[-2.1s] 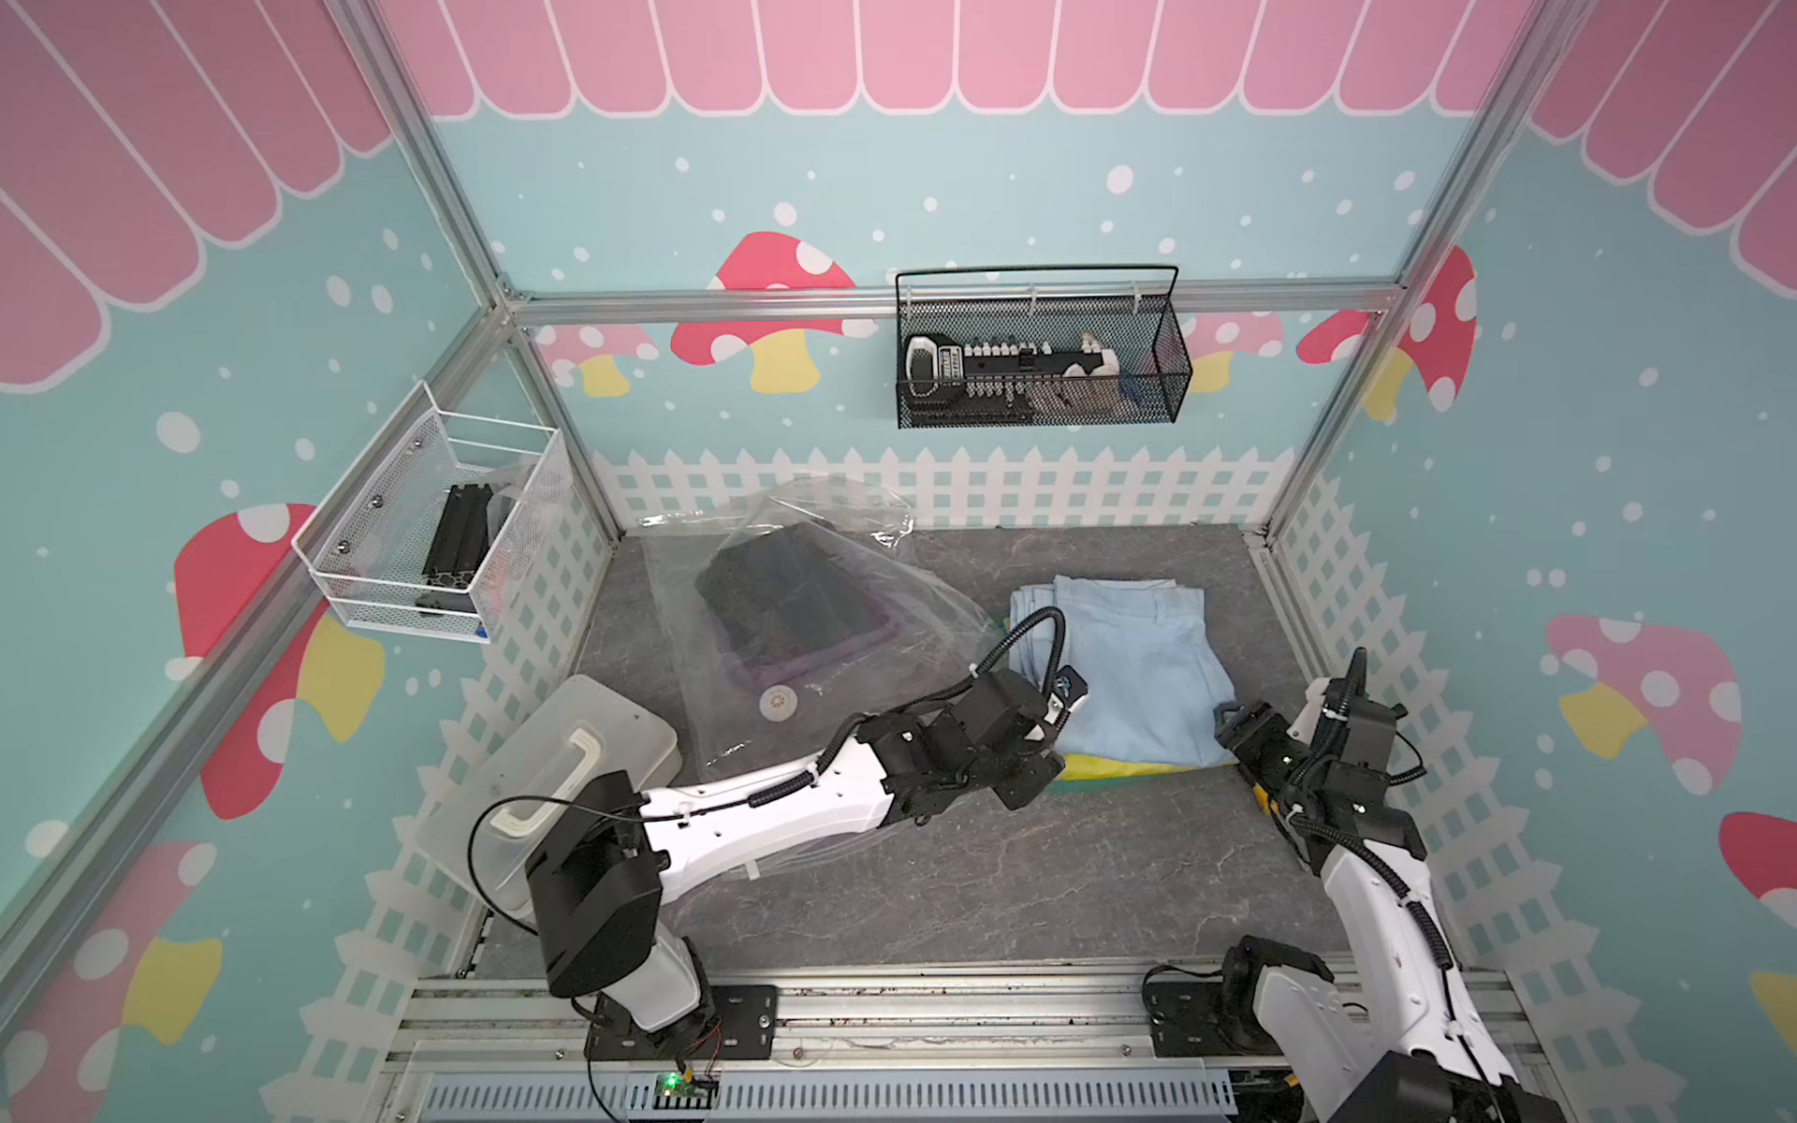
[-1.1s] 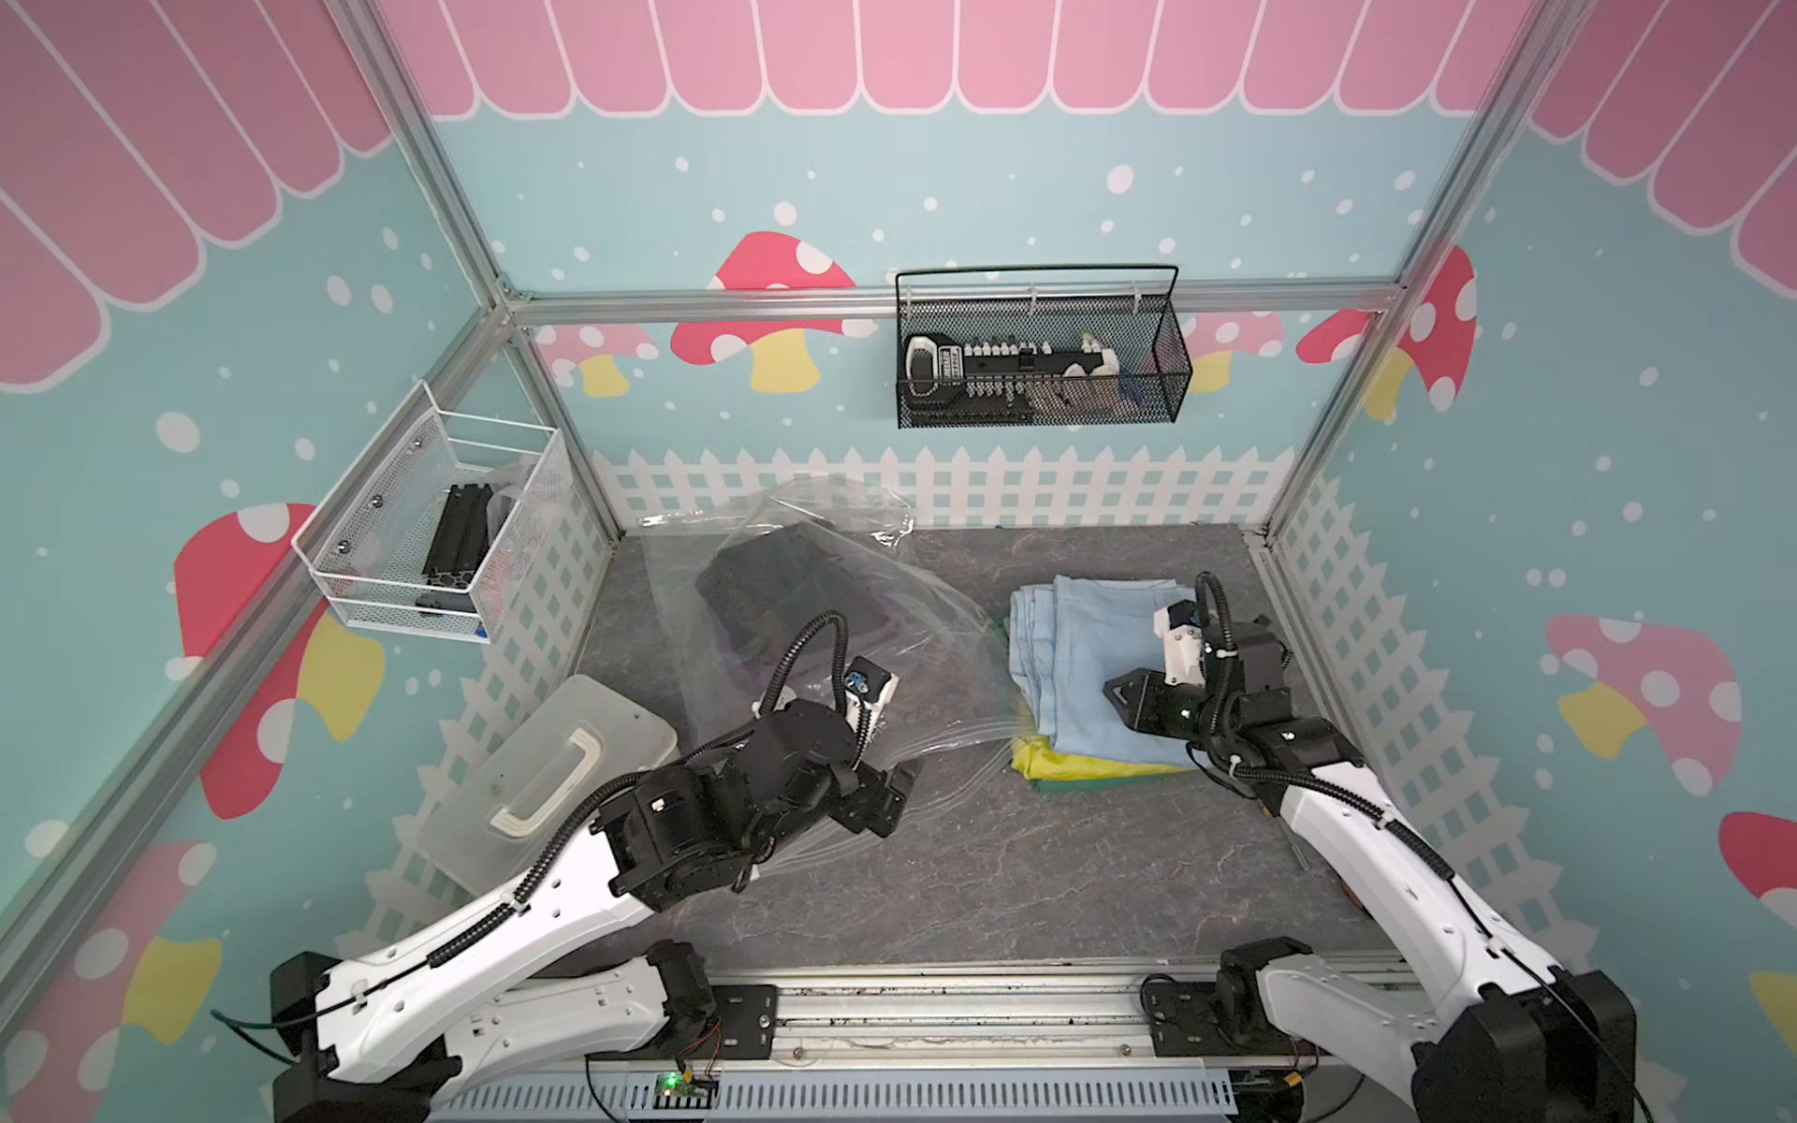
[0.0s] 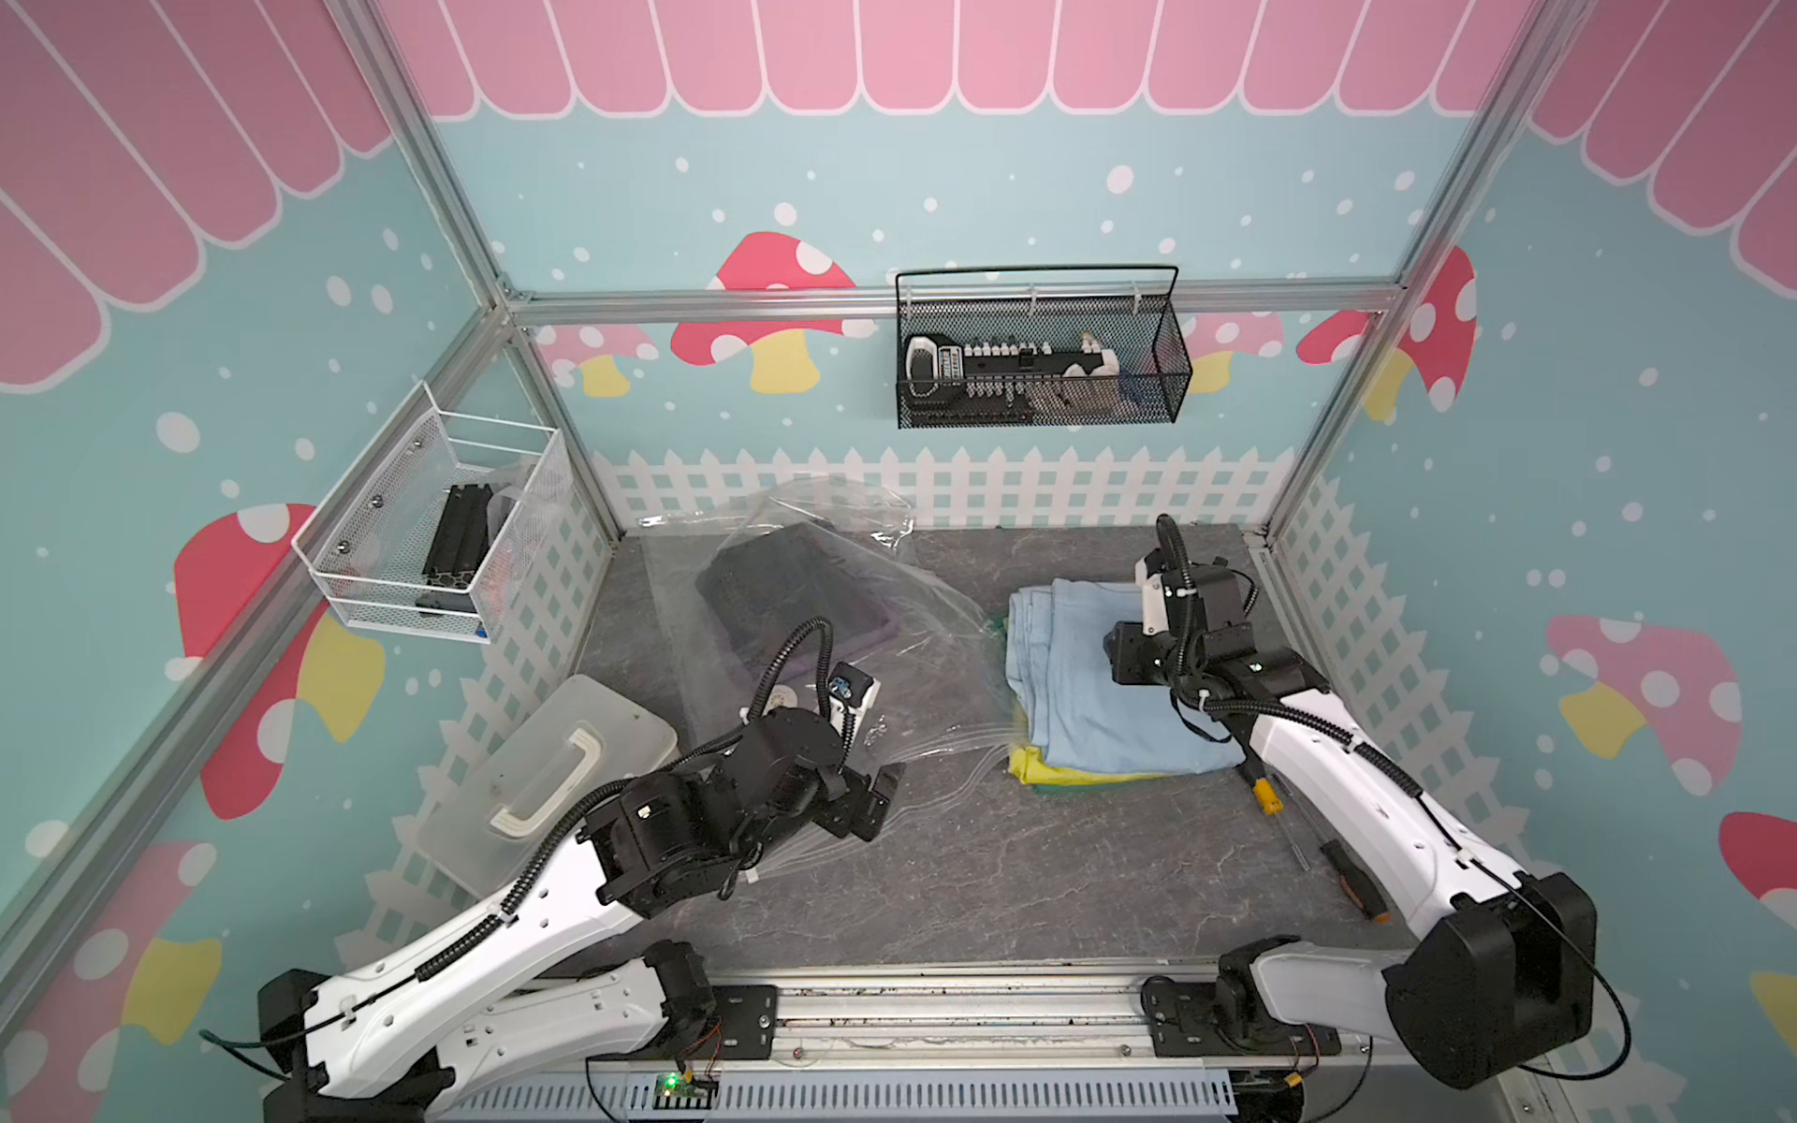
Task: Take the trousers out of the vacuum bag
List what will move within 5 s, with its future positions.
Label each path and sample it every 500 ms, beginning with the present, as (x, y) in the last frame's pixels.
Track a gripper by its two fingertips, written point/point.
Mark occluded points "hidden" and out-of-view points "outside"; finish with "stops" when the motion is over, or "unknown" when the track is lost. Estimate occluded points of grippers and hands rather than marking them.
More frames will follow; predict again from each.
robot's left gripper: (827, 724)/(900, 768) (828, 727)/(901, 773) (836, 733)/(907, 781) (837, 734)/(908, 783) (838, 735)/(908, 784) (836, 745)/(908, 790) (835, 788)/(894, 814) (847, 784)/(886, 794) (885, 759)/(888, 760) (902, 738)/(904, 739) (897, 724)/(899, 726)
robot's right gripper: (1105, 642)/(1132, 642) (1088, 606)/(1145, 600) (1073, 616)/(1130, 608) (1069, 606)/(1127, 600) (1070, 609)/(1134, 604) (1078, 600)/(1146, 595) (1070, 667)/(1120, 664) (1028, 765)/(1055, 752) (956, 831)/(980, 817) (907, 827)/(919, 823) (860, 786)/(871, 787)

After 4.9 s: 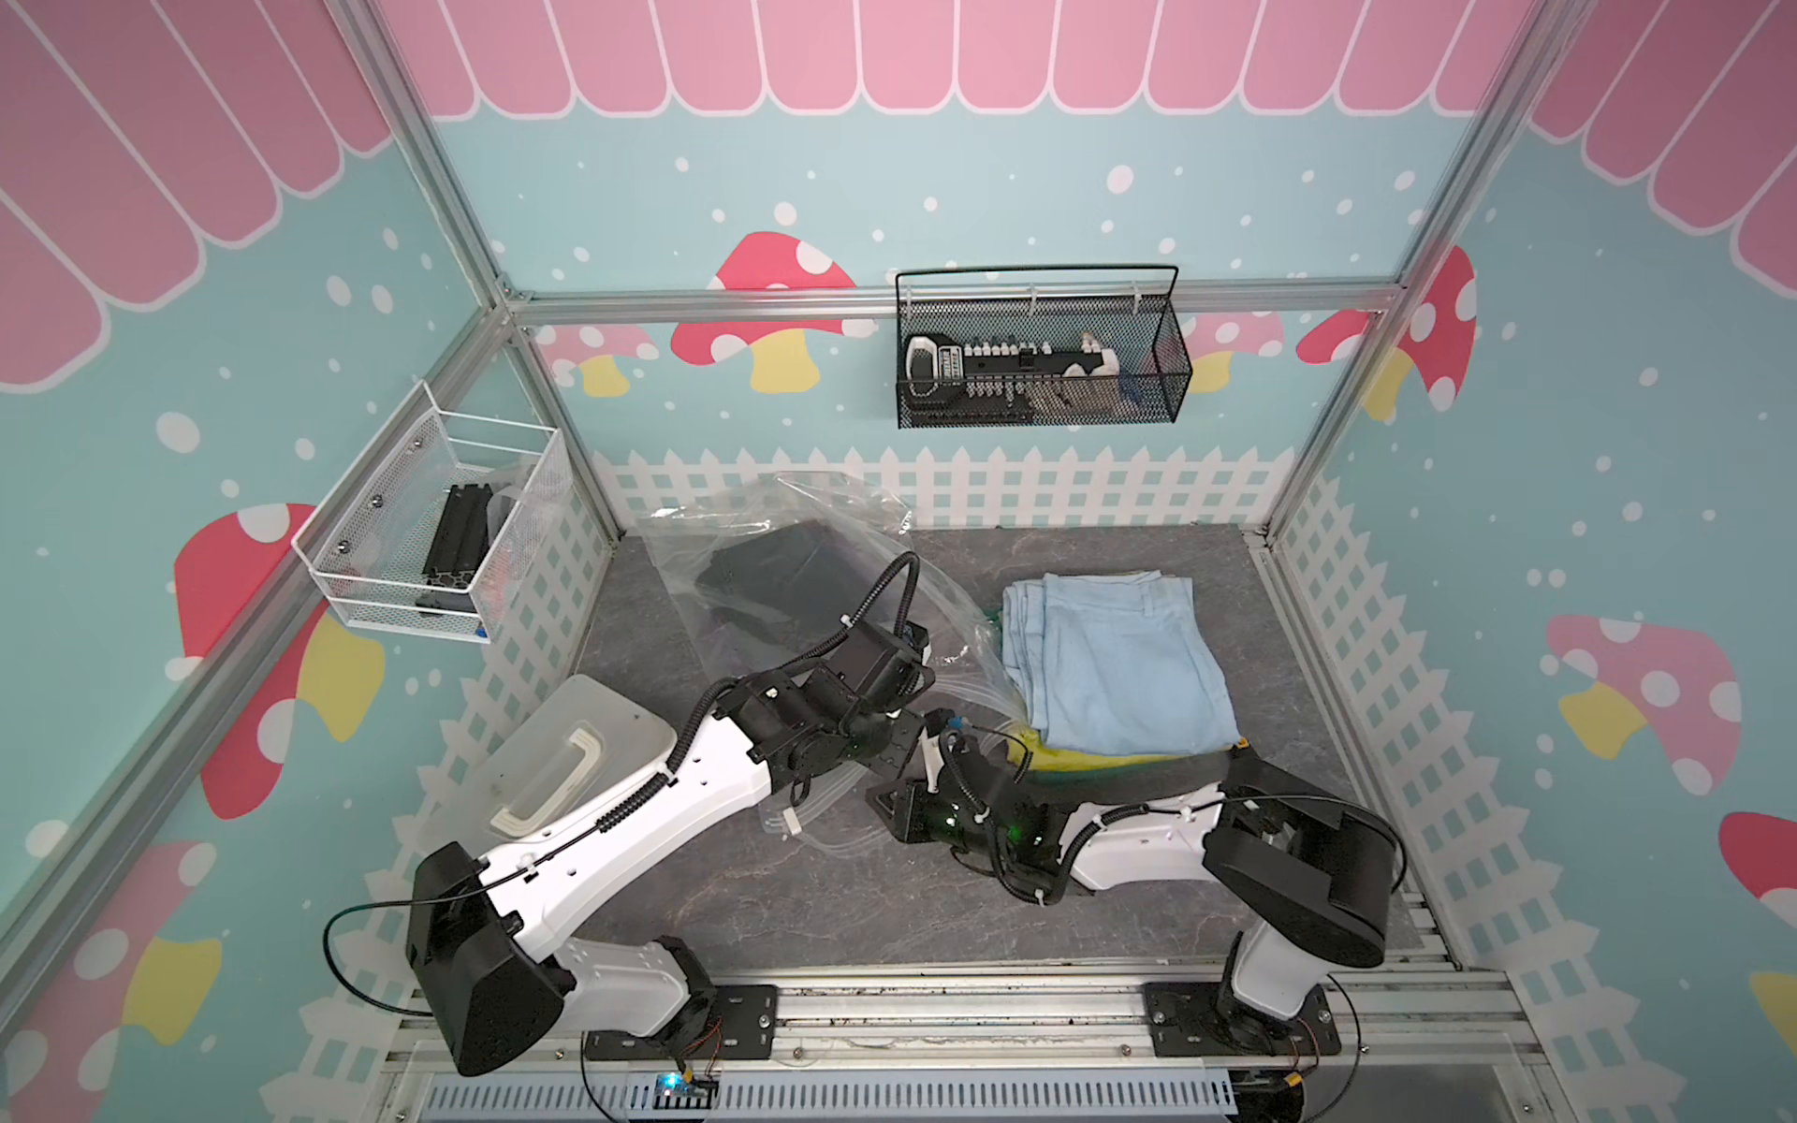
robot's left gripper: (898, 728)/(900, 729) (908, 693)/(910, 694) (914, 690)/(917, 691) (878, 662)/(880, 663) stops
robot's right gripper: (867, 795)/(878, 795) (867, 748)/(877, 752) (869, 685)/(880, 693) (865, 632)/(878, 645) (858, 613)/(876, 633) (867, 615)/(876, 624) (863, 615)/(880, 632) (855, 614)/(870, 633) (853, 613)/(865, 628) (856, 626)/(870, 645) (850, 626)/(863, 644)

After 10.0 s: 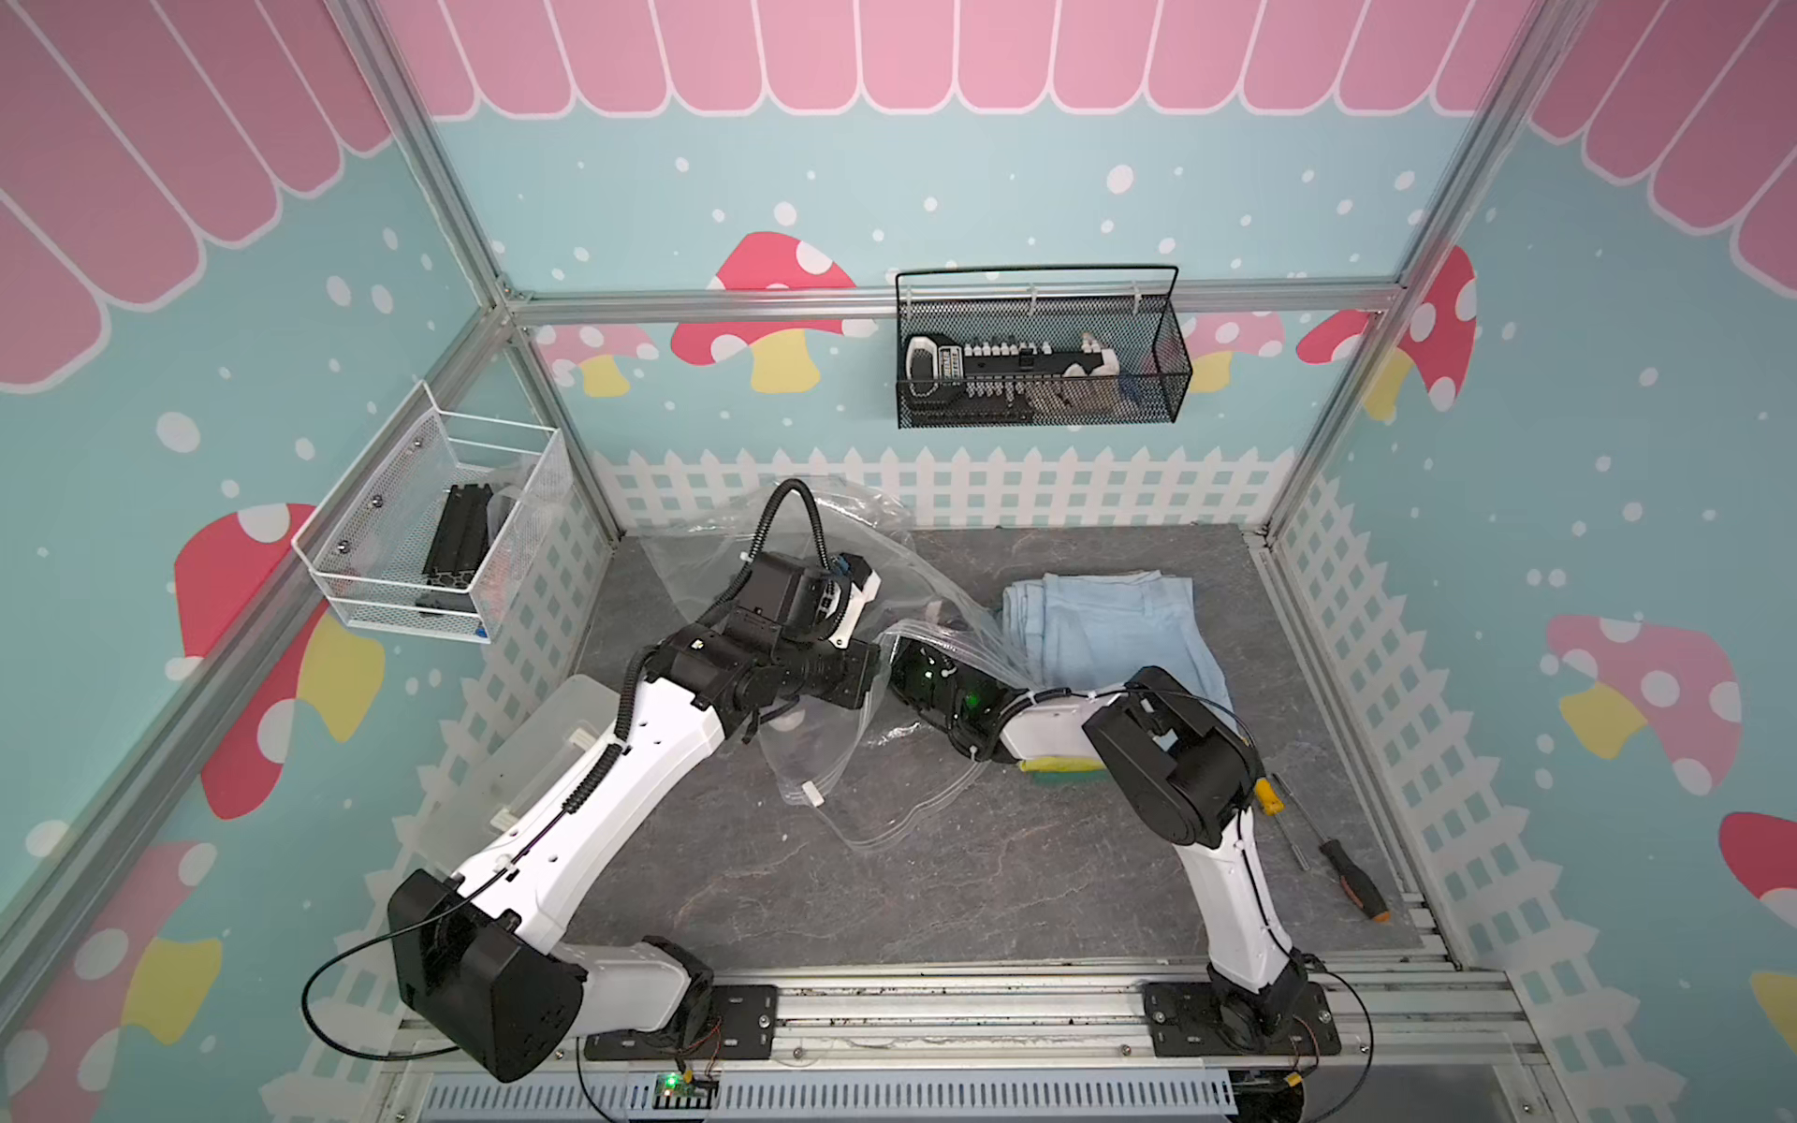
dark grey folded trousers: (809, 618) (809, 618) (809, 618) (807, 616) (805, 614) (810, 619) (826, 638) (844, 661) (873, 699) (910, 743) (938, 782)
robot's left gripper: (876, 666)/(878, 667) (876, 666)/(878, 667) (876, 667)/(878, 667) (876, 667)/(879, 667) (875, 665)/(877, 666) (867, 661)/(869, 662) (868, 658)/(870, 658) (869, 659)/(872, 659) (869, 661)/(871, 662) (879, 669)/(881, 669) (908, 766)/(947, 794)
robot's right gripper: (861, 640)/(876, 657) (867, 646)/(883, 666) (848, 631)/(864, 652) (837, 620)/(841, 624) (813, 588)/(815, 592) (815, 597)/(817, 600) (834, 610)/(836, 613) (859, 667)/(861, 671) (853, 706)/(857, 708) (898, 744)/(903, 745) (983, 774)/(988, 776)

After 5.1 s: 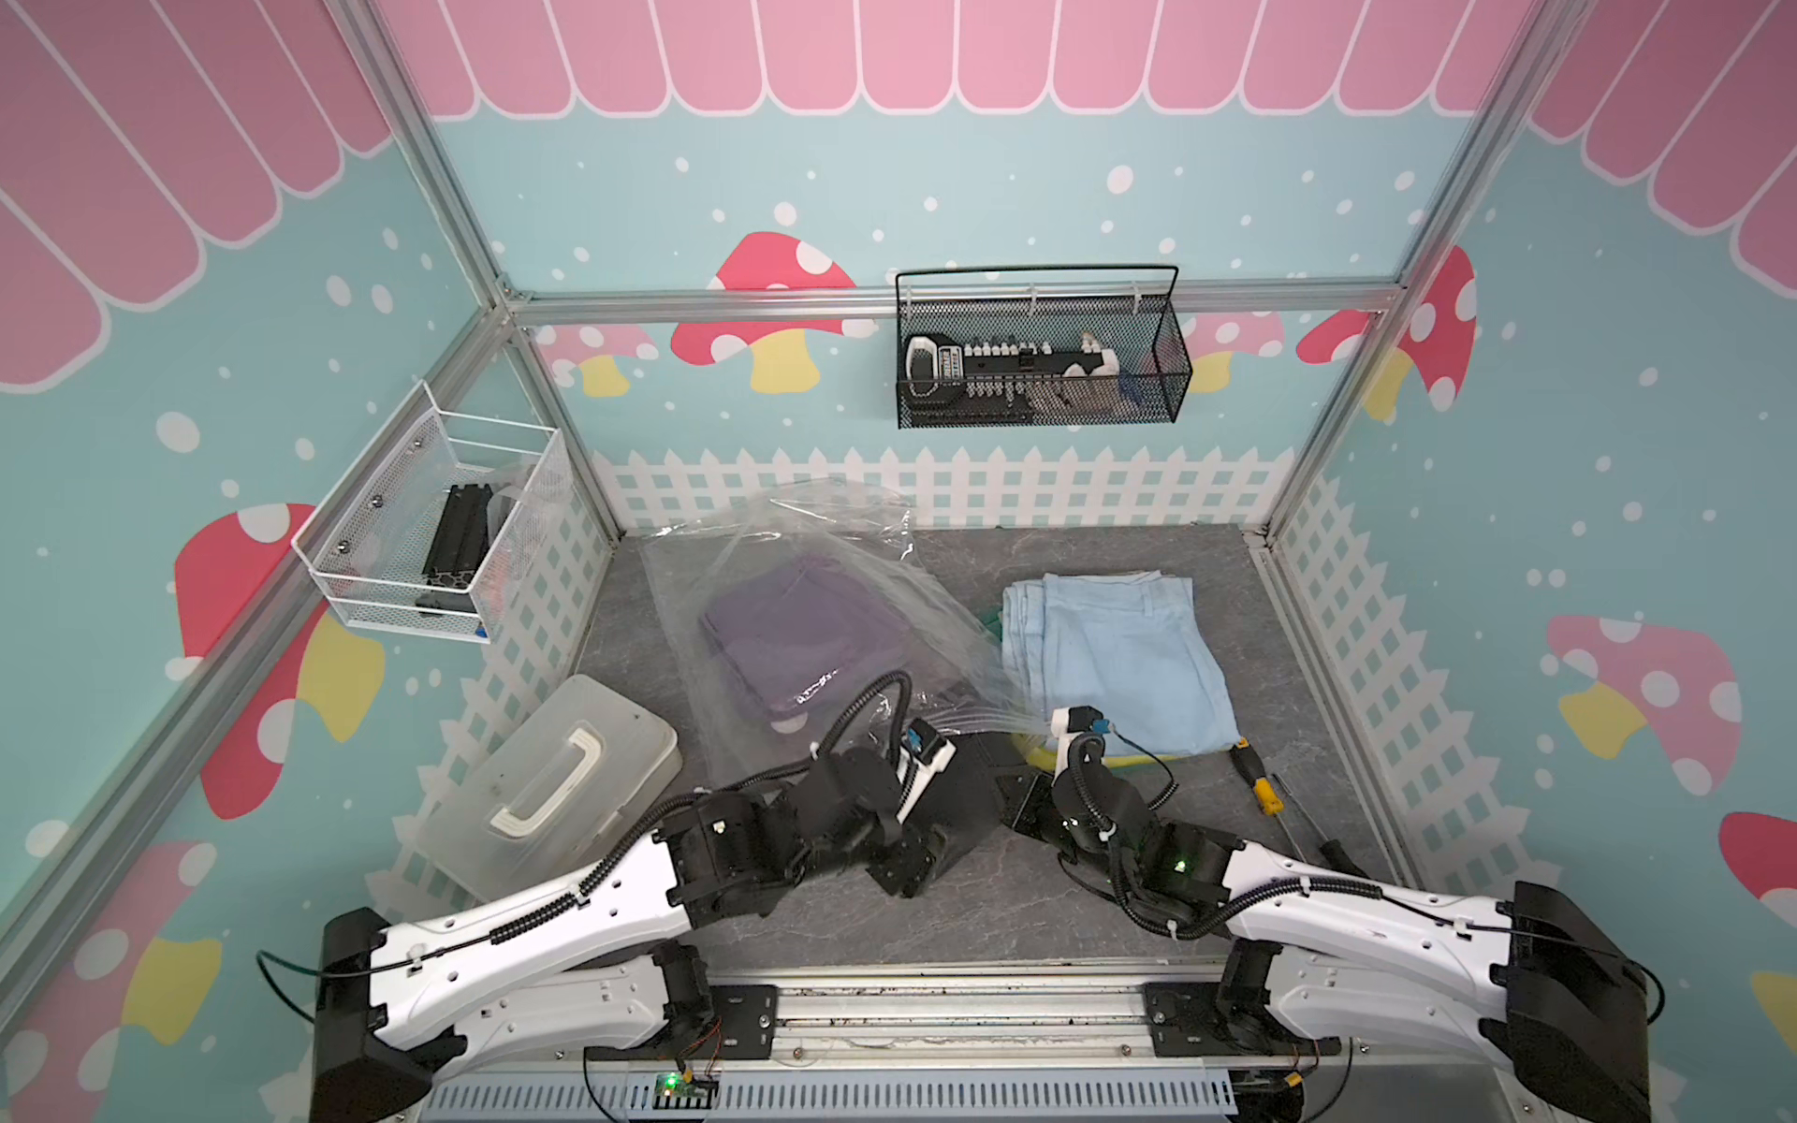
dark grey folded trousers: (943, 789) (950, 793) (952, 795) (949, 796) (945, 797) (943, 799) (943, 805) (966, 810) (1014, 798) (1070, 775) (1108, 718)
robot's left gripper: (913, 796)/(961, 839) (921, 826)/(980, 876) (925, 844)/(976, 882) (939, 864)/(943, 867) (934, 865)/(940, 869) (933, 869)/(939, 873) (936, 883)/(942, 888) (967, 892)/(973, 898) (1017, 885)/(1023, 892) (1079, 880)/(1085, 889) (1126, 830)/(1132, 839)
robot's right gripper: (991, 773)/(996, 775) (1002, 773)/(1008, 776) (1010, 775)/(1015, 778) (1012, 776)/(1034, 791) (998, 780)/(1028, 800) (987, 778)/(1000, 787) (984, 785)/(991, 788) (1003, 801)/(1010, 801) (1030, 803)/(1037, 800) (1090, 796)/(1096, 791) (1156, 752)/(1165, 750)

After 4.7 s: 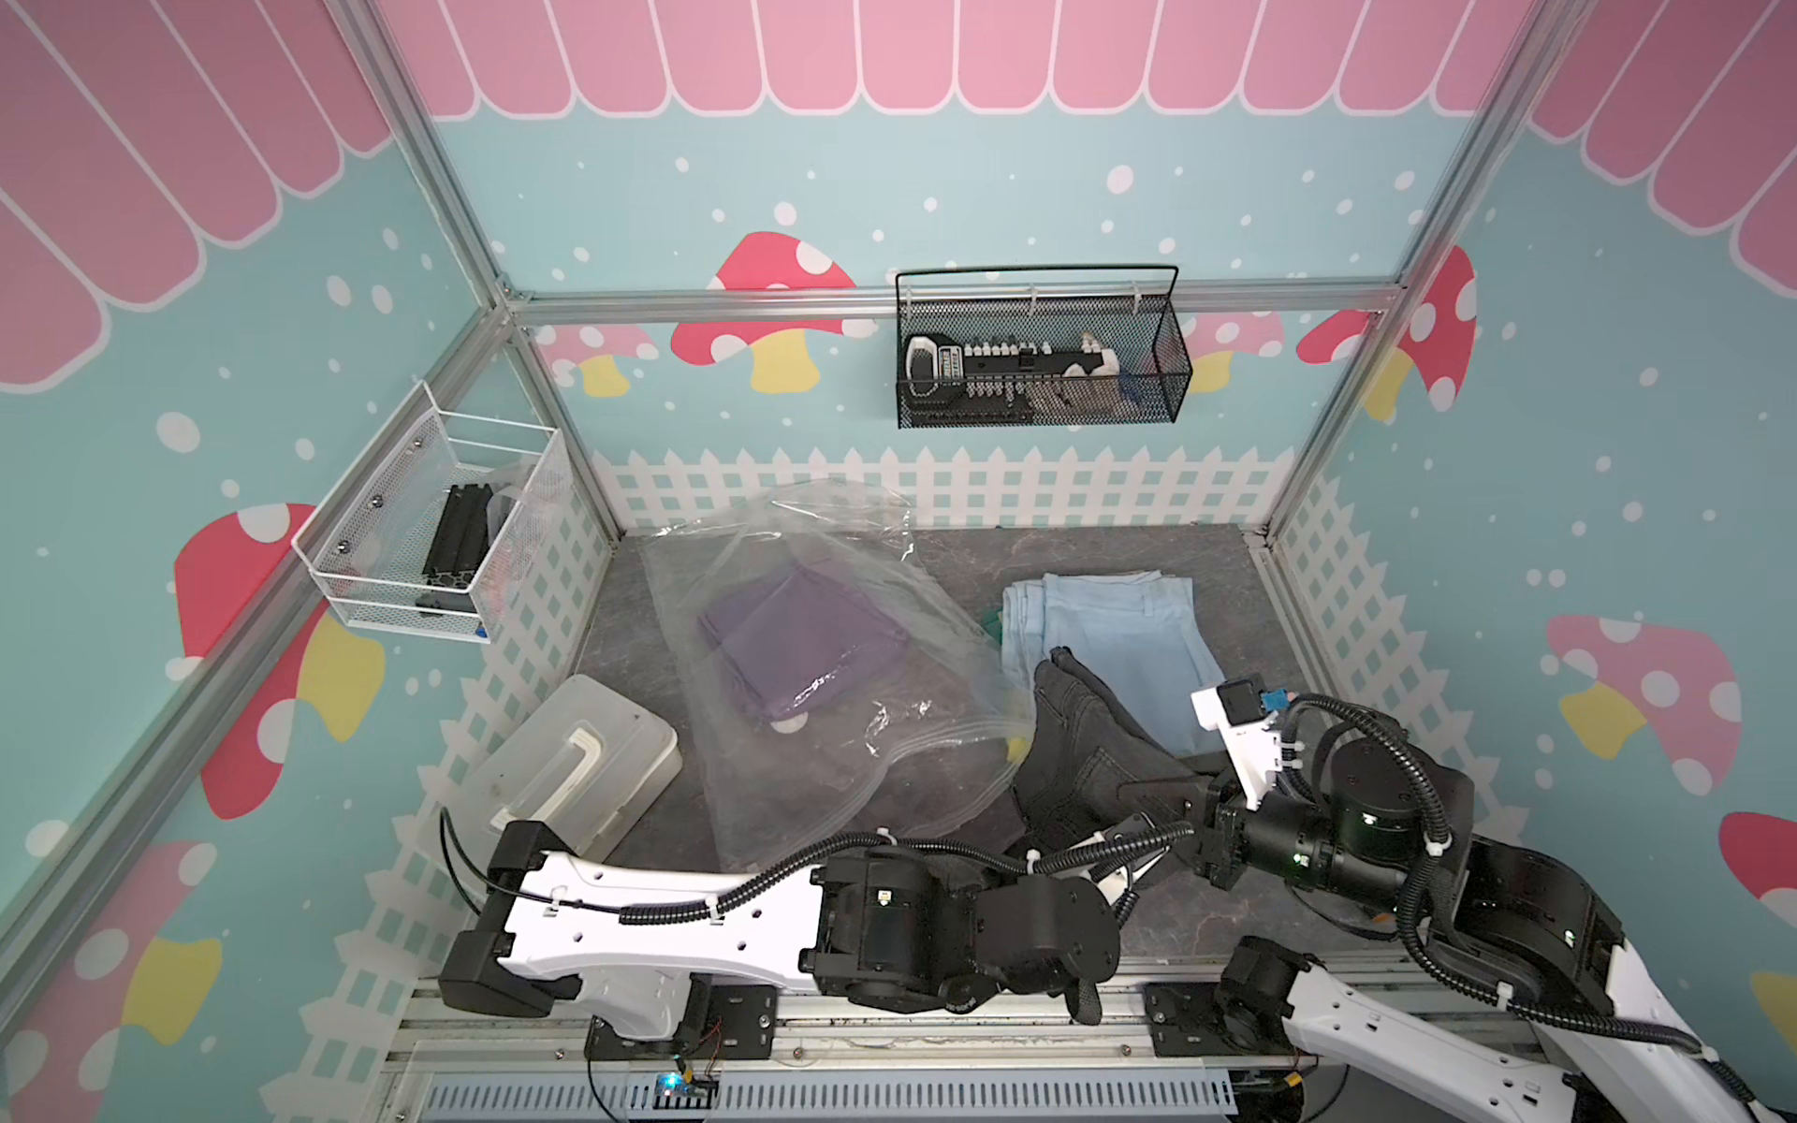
dark grey folded trousers: (1095, 764) (1117, 687) (1139, 611) (1157, 540) (1155, 533) (1147, 585) (1137, 622) (1127, 653) (1120, 671) stops
robot's left gripper: (1102, 873)/(1108, 882) (1132, 785)/(1138, 793) (1102, 681)/(1108, 688) (1077, 578)/(1082, 584) (1071, 536)/(1076, 541) (1074, 591)/(1079, 596) (1081, 656)/(1088, 663) (1048, 694)/(1087, 734) (1047, 705)/(1085, 737) (1077, 690)/(1116, 711) (1063, 676)/(1098, 689)
robot's right gripper: (1120, 789)/(1126, 784) (1175, 717)/(1185, 716) (1160, 632)/(1170, 634) (1147, 554)/(1154, 558) (1148, 520)/(1152, 525) (1146, 592)/(1150, 597) (1158, 650)/(1161, 655) (1166, 698)/(1170, 705) (1175, 719)/(1195, 742) (1182, 678)/(1218, 703) (1165, 659)/(1190, 675)

